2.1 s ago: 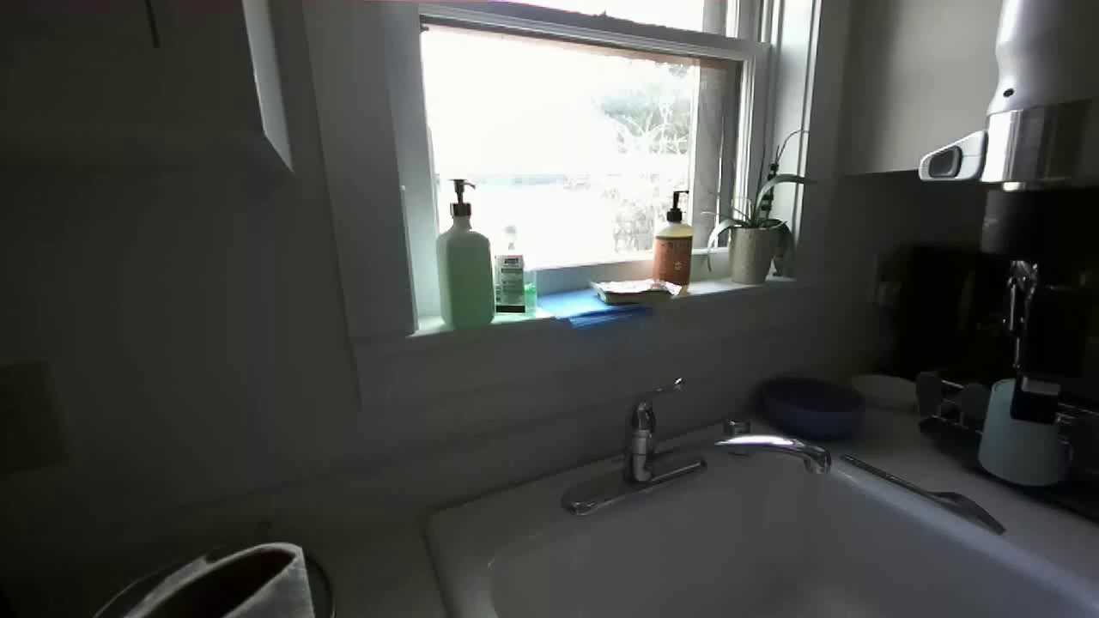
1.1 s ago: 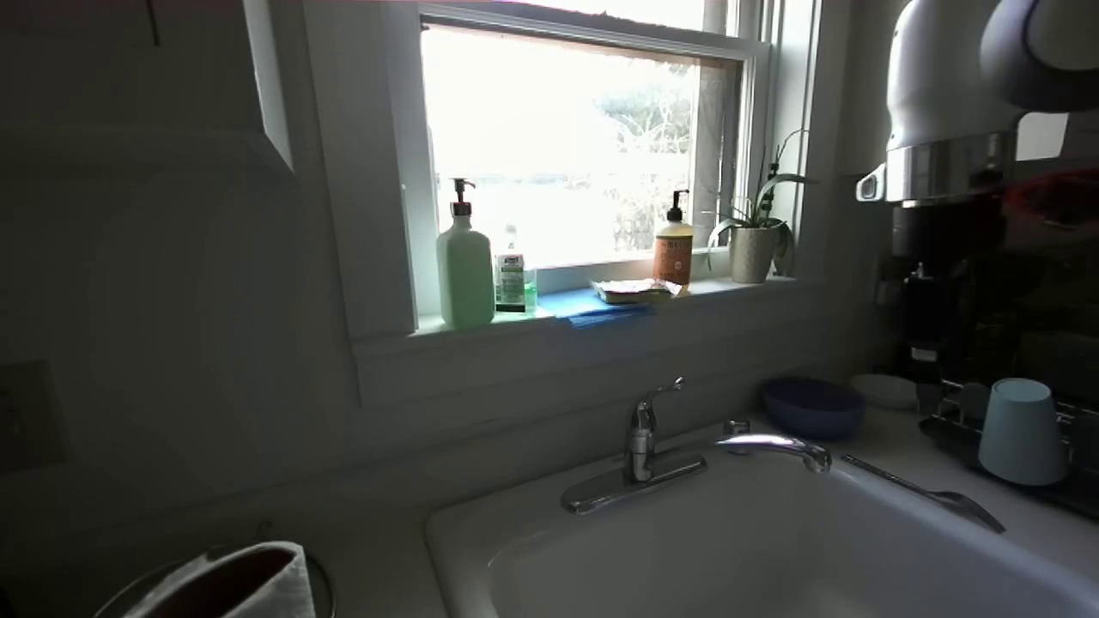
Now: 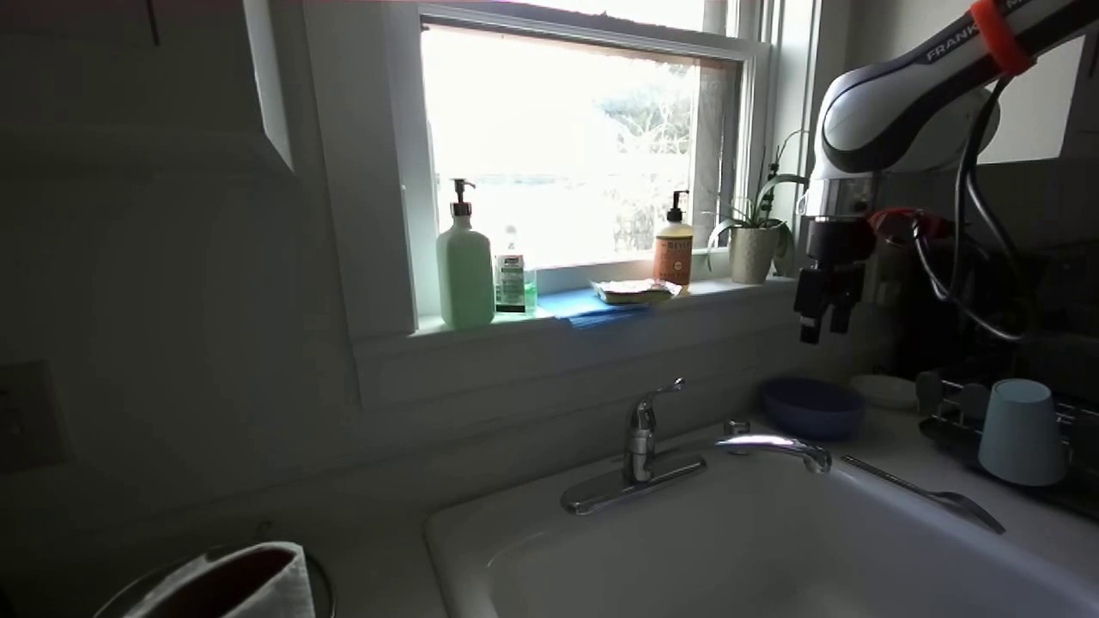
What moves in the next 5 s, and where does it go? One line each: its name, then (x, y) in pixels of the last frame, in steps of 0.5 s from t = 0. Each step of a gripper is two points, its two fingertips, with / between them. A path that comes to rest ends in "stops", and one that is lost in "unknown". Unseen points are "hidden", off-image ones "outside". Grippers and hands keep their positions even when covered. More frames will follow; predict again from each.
gripper: (839, 333)/(811, 343) (842, 324)/(815, 331) (862, 334)/(846, 339) (857, 337)/(841, 343) (872, 353)/(860, 360) (869, 368)/(855, 376) (854, 386)/(837, 393) (840, 392)/(831, 395) (833, 394)/(833, 395) (836, 392)/(827, 396) (834, 401)/(831, 403)

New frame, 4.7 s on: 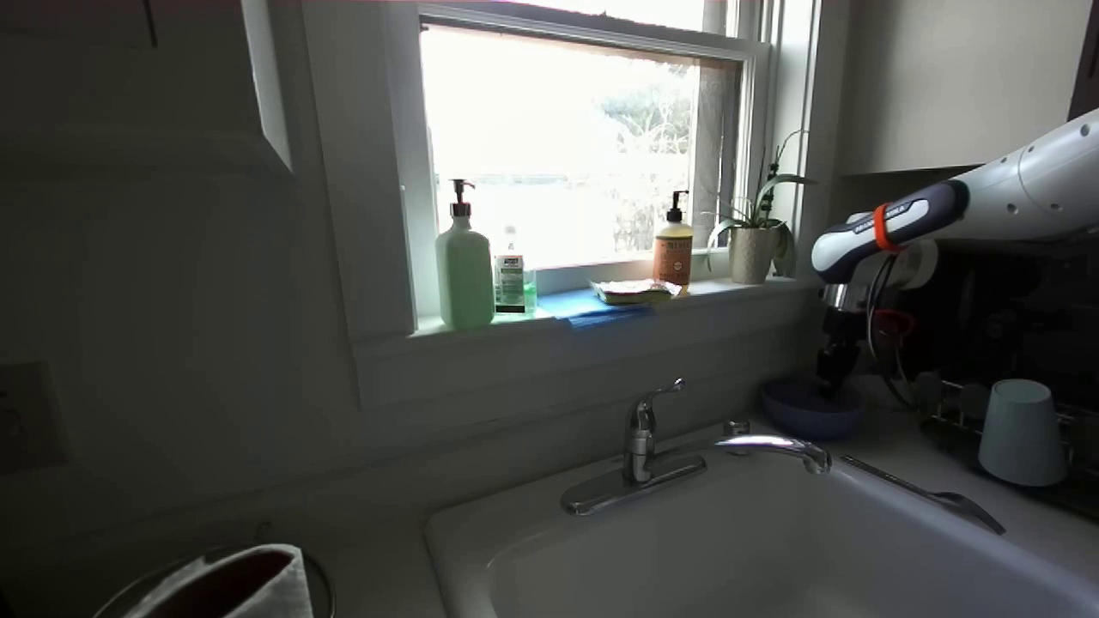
blue bowl: (812, 407) (812, 407) (816, 410) (817, 397) (836, 383) (875, 402) (914, 434) (934, 455) (957, 477) (994, 518) (996, 541)
gripper: (836, 395)/(827, 399) (832, 399)/(831, 400) (836, 404)/(835, 404) (827, 390)/(827, 390) (838, 374)/(838, 374) (872, 379)/(872, 379) (901, 416)/(902, 416) (921, 439)/(921, 439) (925, 444)/(926, 446) (947, 480)/(949, 482) (946, 497)/(949, 500)

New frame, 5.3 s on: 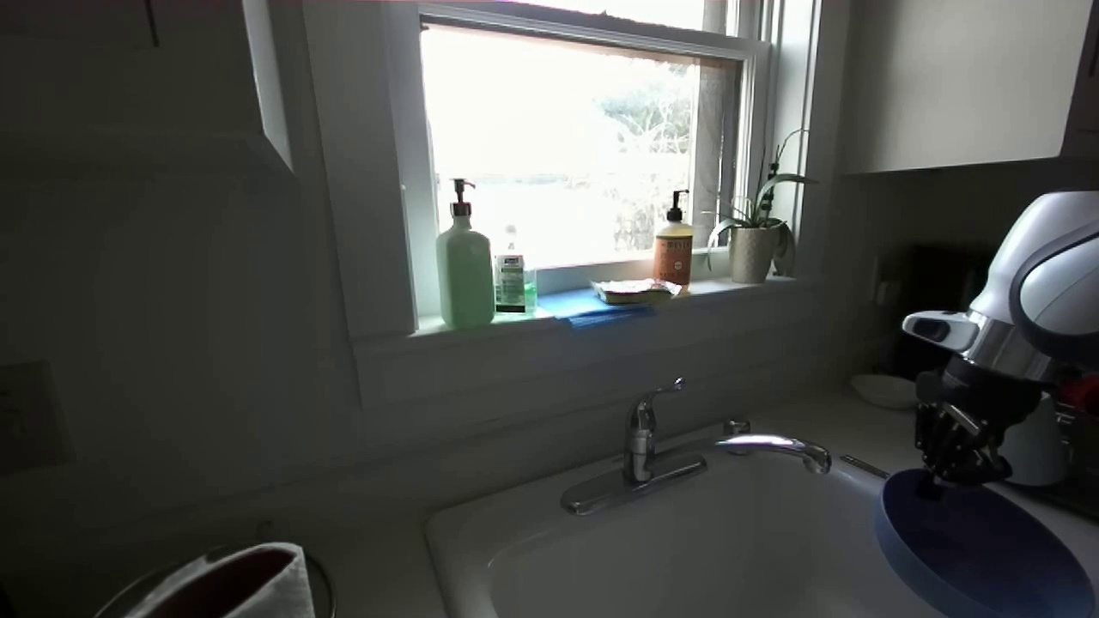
blue bowl: (984, 548) (940, 524) (919, 518) (924, 523) (935, 533) (945, 529) (949, 519) (943, 504) (942, 502) (943, 515) (937, 520)
gripper: (924, 494)/(927, 497) (889, 465)/(890, 467) (877, 459)/(879, 462) (878, 462)/(880, 465) (890, 469)/(892, 472) (899, 464)/(901, 467) (911, 454)/(913, 458) (908, 440)/(910, 443) (910, 441)/(911, 444) (910, 447)/(911, 450) (902, 454)/(903, 457)

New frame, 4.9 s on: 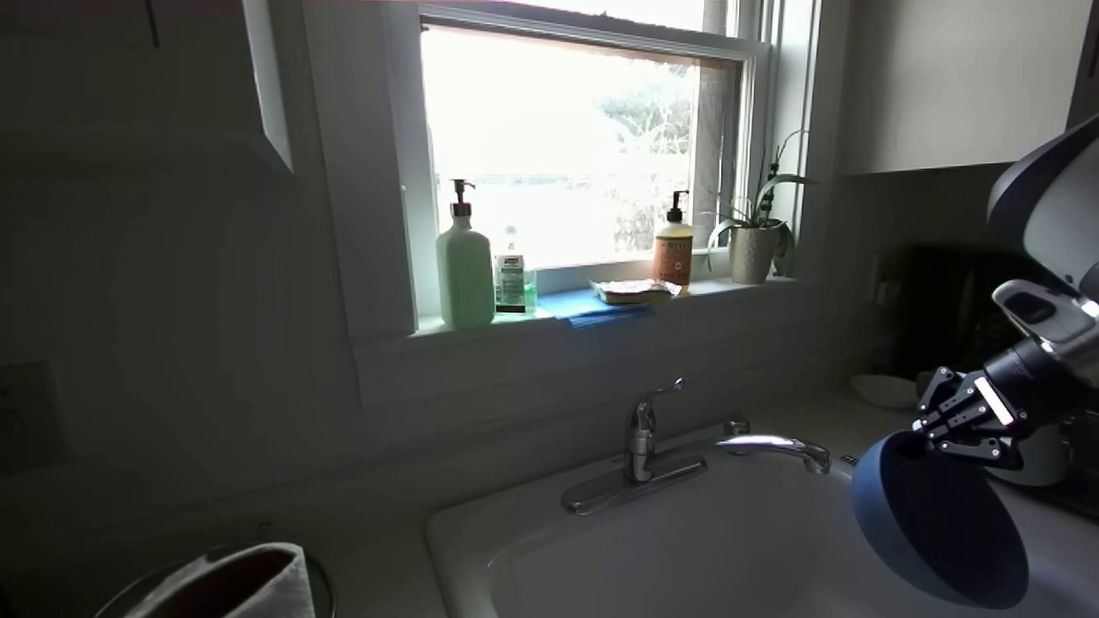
blue bowl: (939, 518) (930, 522) (919, 505) (917, 494) (915, 484) (911, 481) (908, 479) (901, 495) (888, 520) (868, 539) (871, 544)
gripper: (904, 452)/(905, 456) (893, 454)/(895, 457) (885, 437)/(887, 441) (883, 419)/(884, 423) (881, 416)/(883, 420) (875, 413)/(877, 417) (872, 408)/(873, 412) (868, 424)/(869, 428) (853, 452)/(855, 456) (837, 474)/(839, 478) (838, 477)/(840, 481)

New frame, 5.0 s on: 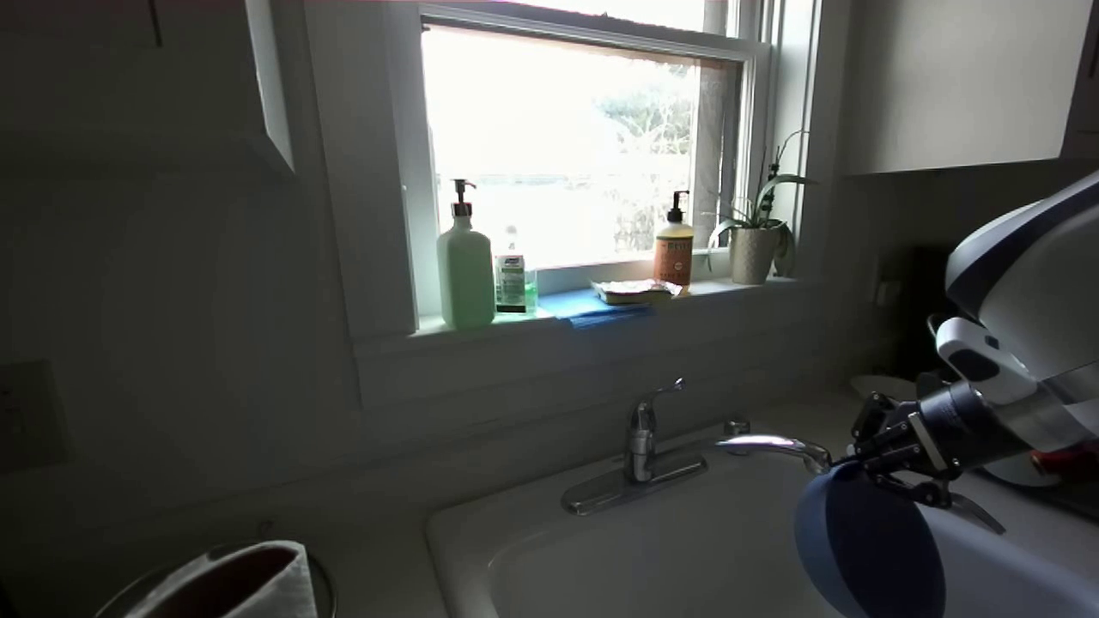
blue bowl: (871, 544) (882, 547) (884, 549) (885, 550) (889, 552) (898, 553) (907, 555) (915, 555) (921, 553) (924, 556) (922, 563)
gripper: (838, 477)/(840, 481) (844, 479)/(846, 483) (839, 481)/(841, 485) (830, 483)/(832, 487) (836, 479)/(839, 484) (836, 479)/(839, 483) (851, 486)/(854, 490) (856, 492)/(860, 495) (855, 492)/(859, 495) (853, 497)/(857, 500) (850, 507)/(853, 510)

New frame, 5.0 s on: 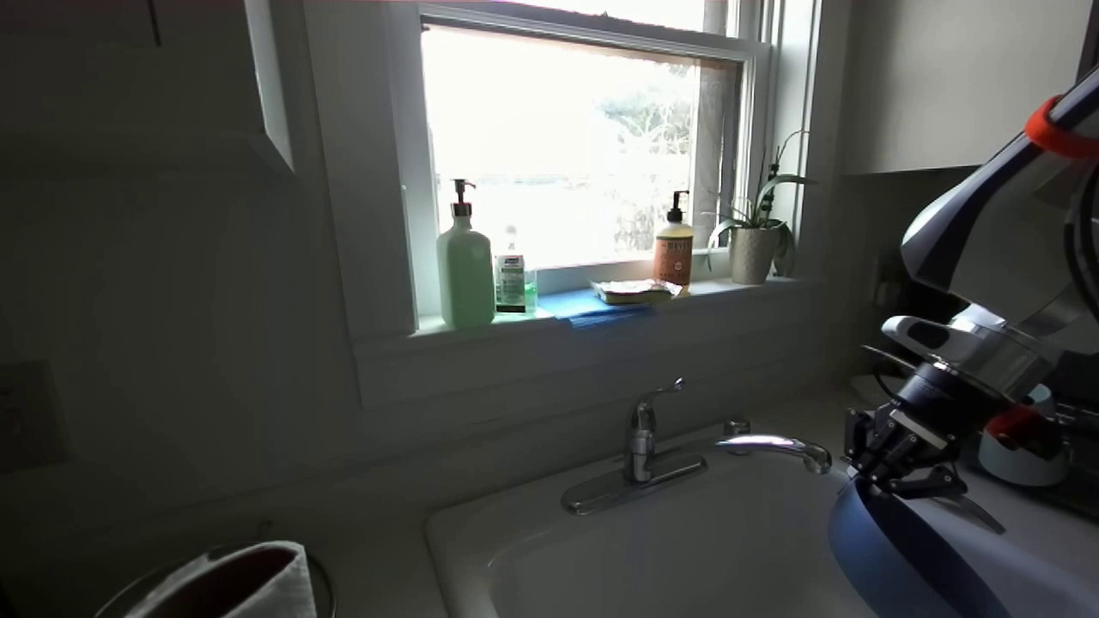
blue bowl: (922, 563) (925, 558) (932, 564) (947, 571) (963, 576) (962, 575) (960, 574) (950, 581) (929, 582) (922, 582) (933, 583)
gripper: (850, 507)/(853, 510) (851, 498)/(854, 502) (852, 501)/(856, 504) (873, 523)/(878, 526) (883, 526)/(888, 529) (880, 524)/(885, 527) (877, 521)/(882, 525) (874, 535)/(879, 538) (857, 541)/(861, 544) (852, 541)/(856, 544) (860, 545)/(865, 548)

